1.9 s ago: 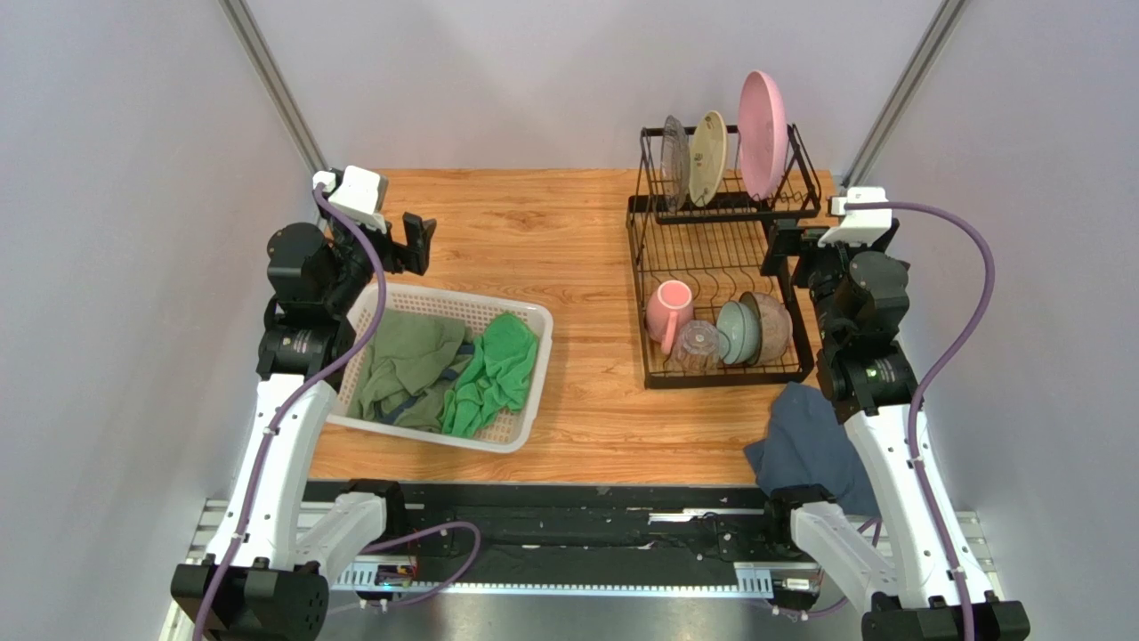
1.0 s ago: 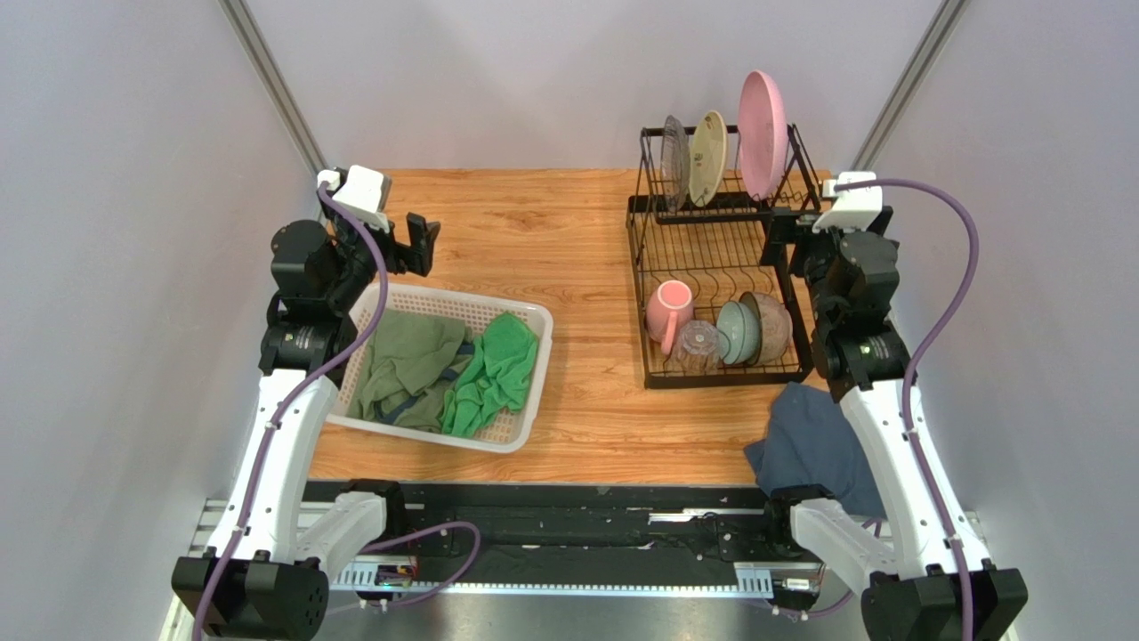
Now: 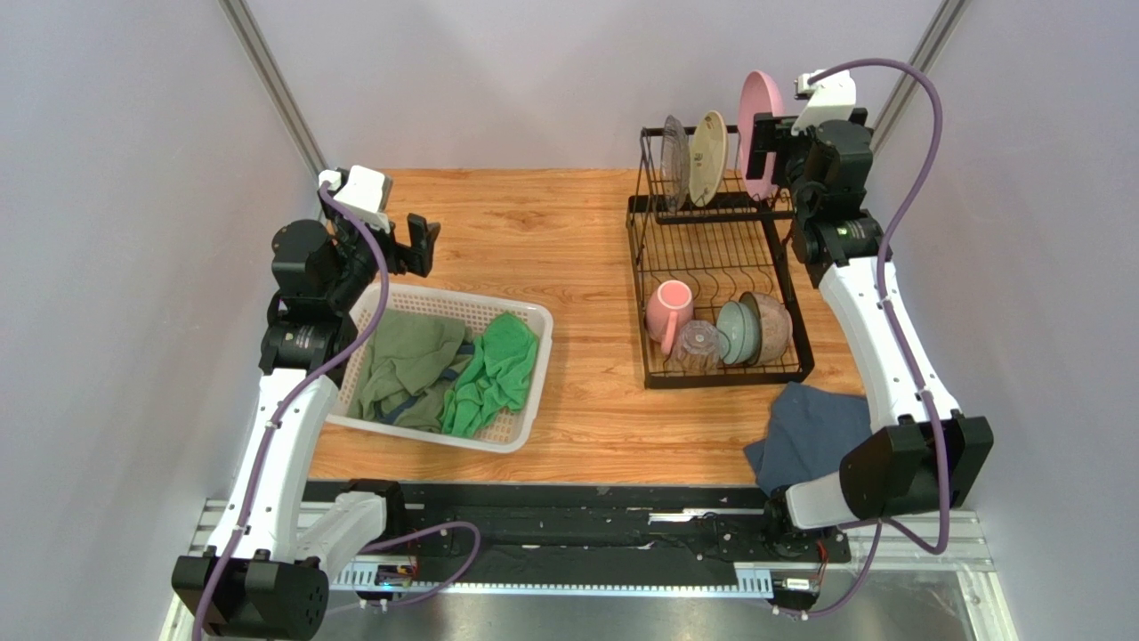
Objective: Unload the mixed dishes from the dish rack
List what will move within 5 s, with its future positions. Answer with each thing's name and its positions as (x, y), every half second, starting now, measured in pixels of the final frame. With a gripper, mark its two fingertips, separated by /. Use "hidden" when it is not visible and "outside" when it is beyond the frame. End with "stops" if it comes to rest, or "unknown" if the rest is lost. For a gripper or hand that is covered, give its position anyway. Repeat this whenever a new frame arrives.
large pink plate: (762, 135) (762, 135) (762, 134) (759, 132) (757, 120) (775, 103) (727, 158) (643, 258) (601, 310) (589, 315) (579, 315)
robot's left gripper: (382, 205)/(436, 223) (380, 205)/(434, 223) (379, 206)/(433, 223) (381, 209)/(434, 226) (380, 212)/(434, 228) (391, 213)/(442, 234) (435, 223)/(475, 260) (493, 250)/(518, 303) (526, 267)/(542, 324) (547, 280)/(553, 304) (549, 285)/(549, 285)
robot's right gripper: (763, 142)/(822, 140) (759, 141)/(794, 140) (776, 141)/(788, 141) (778, 136)/(789, 135) (778, 120)/(789, 118) (797, 112)/(809, 110) (767, 147)/(780, 143) (656, 254)/(663, 247) (616, 297)/(621, 288) (601, 309)/(605, 300) (596, 319)/(610, 286)

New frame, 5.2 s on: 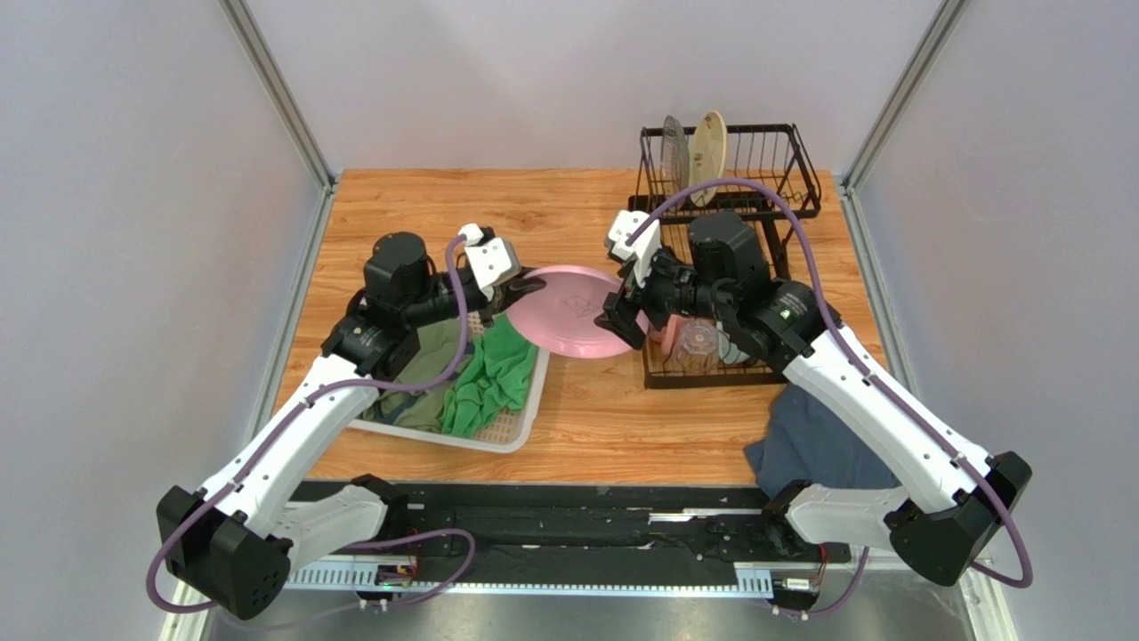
large pink plate: (577, 312) (542, 260) (489, 186) (441, 172) (423, 193) (419, 214) (424, 224) (428, 232) stops
robot's left gripper: (544, 280)/(544, 280) (512, 244)/(512, 244) (444, 178)/(444, 178) (395, 173)/(395, 173) (397, 204)/(397, 204) (388, 225)/(388, 225) (394, 239)/(394, 239) (394, 254)/(401, 247) (383, 269)/(398, 257) (351, 259)/(386, 241) (339, 240)/(378, 225)
robot's right gripper: (596, 320)/(619, 274) (606, 301)/(640, 252) (617, 292)/(655, 245) (630, 286)/(670, 241) (631, 285)/(671, 242) (633, 284)/(674, 241) (633, 284)/(674, 241) (636, 285)/(676, 241) (655, 258)/(703, 220) (697, 180)/(758, 159) (711, 163)/(769, 152)

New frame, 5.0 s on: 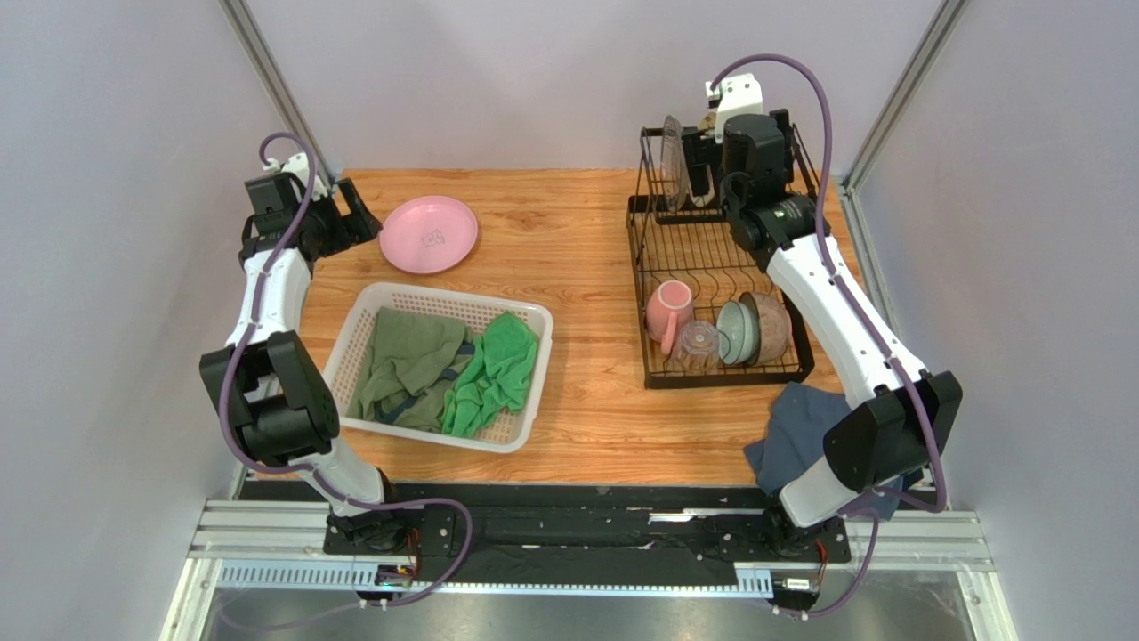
cream patterned plate: (708, 158) (708, 158) (707, 158) (703, 158) (705, 143) (718, 122) (694, 144) (615, 230) (570, 290) (564, 297) (550, 278)
robot's left gripper: (339, 240)/(378, 225) (333, 227)/(374, 216) (337, 235)/(377, 224) (337, 237)/(378, 226) (336, 235)/(377, 224) (344, 221)/(385, 217) (434, 204)/(465, 235) (480, 225)/(498, 277) (516, 249)/(526, 304) (536, 280)/(537, 283) (528, 270)/(528, 270)
robot's right gripper: (711, 164)/(768, 153) (703, 169)/(749, 162) (709, 164)/(732, 161) (716, 159)/(725, 158) (727, 141)/(732, 141) (740, 126)/(745, 125) (740, 119)/(745, 117) (628, 234)/(632, 230) (587, 275)/(589, 270) (579, 281)/(581, 277) (577, 297)/(597, 257)

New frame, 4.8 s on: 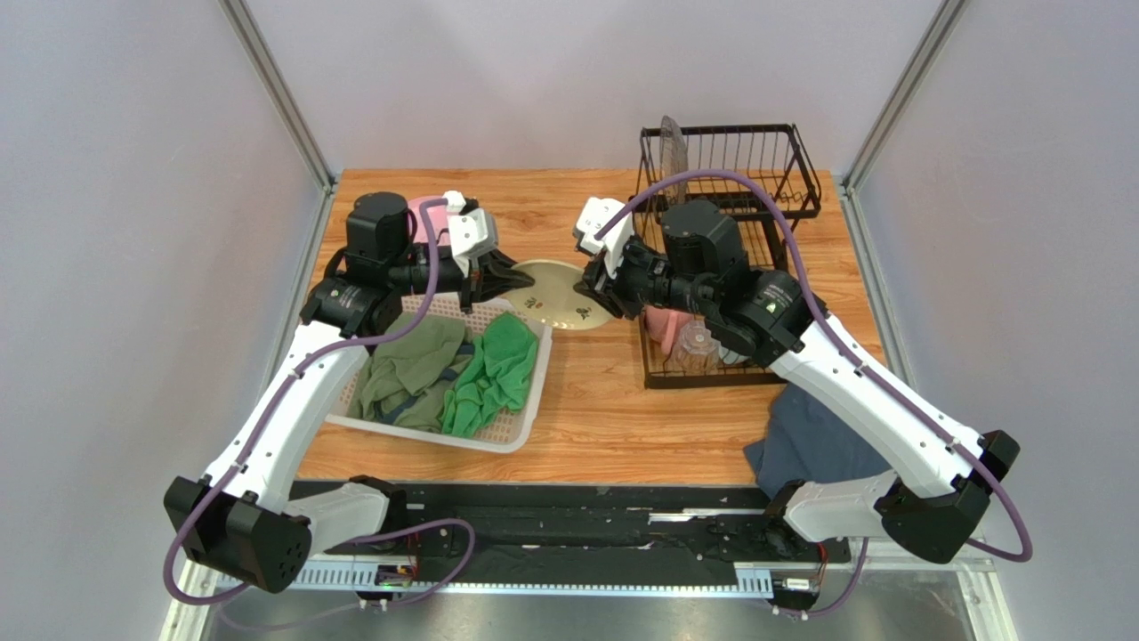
cream patterned plate: (559, 294) (536, 253) (474, 193) (444, 175) (437, 180) (440, 198) (431, 207) (429, 216) (429, 220) (429, 228) (426, 235)
robot's left gripper: (534, 279)/(534, 279) (508, 248)/(508, 248) (449, 198)/(449, 198) (413, 184)/(413, 184) (416, 190)/(416, 190) (424, 210)/(424, 210) (414, 219)/(414, 219) (411, 227)/(411, 227) (411, 232)/(412, 231) (409, 240)/(414, 235) (401, 250)/(418, 236)
robot's right gripper: (577, 286)/(583, 272) (588, 291)/(614, 247) (606, 280)/(639, 235) (623, 276)/(662, 230) (632, 282)/(671, 238) (638, 282)/(677, 240) (640, 281)/(679, 240) (646, 278)/(686, 238) (648, 277)/(688, 237) (648, 276)/(689, 237) (655, 257)/(699, 223)

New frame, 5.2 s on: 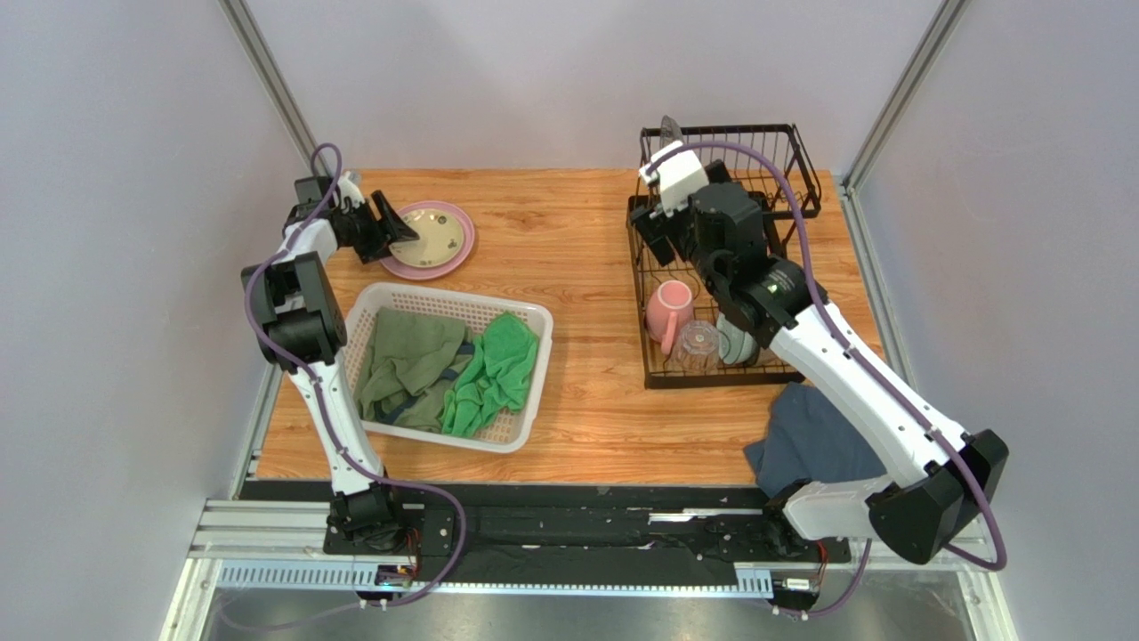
clear glass plate: (675, 162) hidden hidden hidden hidden (680, 103) (664, 143) (611, 225) (579, 274) (573, 274) (528, 230)
robot's left gripper: (395, 251)/(416, 236) (378, 251)/(408, 235) (364, 244)/(398, 231) (361, 247)/(396, 235) (359, 246)/(395, 235) (350, 230)/(388, 223) (422, 196)/(452, 216) (500, 219)/(515, 261) (533, 239)/(543, 282) (551, 261)/(551, 261) (515, 219)/(515, 219)
robot's right gripper: (662, 224)/(710, 196) (661, 173)/(711, 155) (661, 163)/(700, 151) (671, 166)/(691, 160) (686, 150)/(693, 148) (703, 128)/(711, 126) (703, 129)/(712, 125) (618, 234)/(622, 229) (590, 262)/(594, 256) (587, 273)/(593, 263) (599, 281)/(635, 231)

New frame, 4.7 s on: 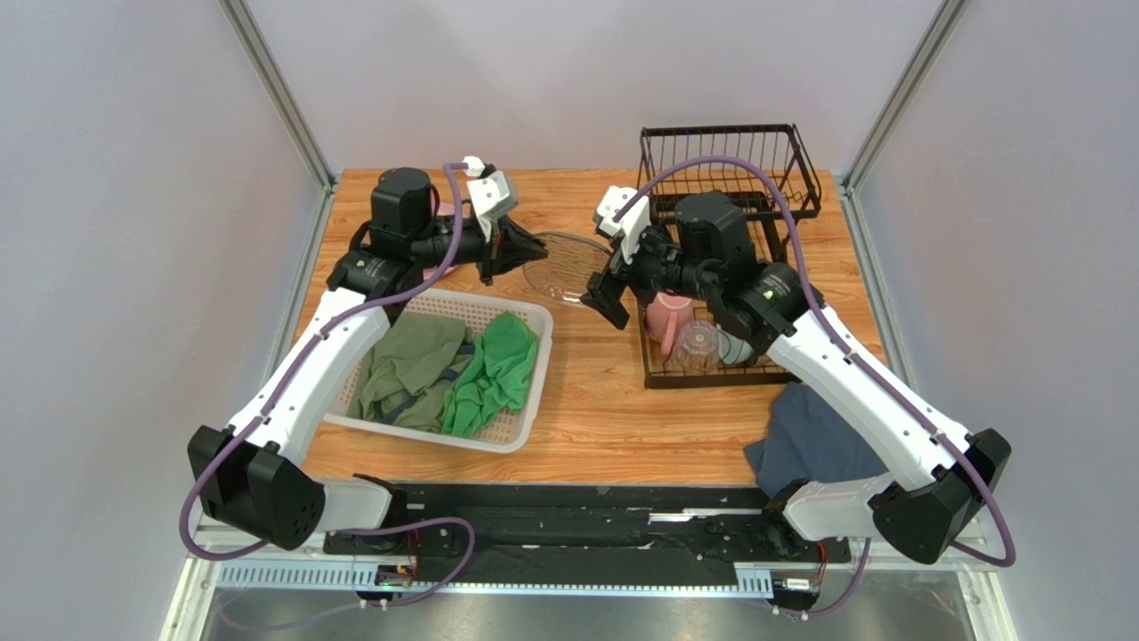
clear glass plate: (569, 269) (490, 193) (437, 182) (428, 214) (427, 224) (422, 226) (424, 232) stops
robot's left gripper: (548, 251)/(548, 251) (460, 191)/(460, 191) (411, 190)/(411, 190) (410, 225)/(410, 225) (411, 234)/(411, 234) (402, 236)/(402, 236) (396, 242)/(406, 235) (391, 253)/(409, 240) (390, 258)/(409, 245) (379, 253)/(405, 239) (361, 248)/(397, 238)
robot's right gripper: (583, 297)/(612, 245) (614, 267)/(658, 221) (626, 268)/(671, 223) (639, 268)/(685, 224) (643, 275)/(689, 232) (646, 274)/(692, 231) (646, 276)/(692, 233) (646, 277)/(692, 234) (645, 279)/(691, 236) (665, 257)/(717, 221) (691, 243)/(748, 217)

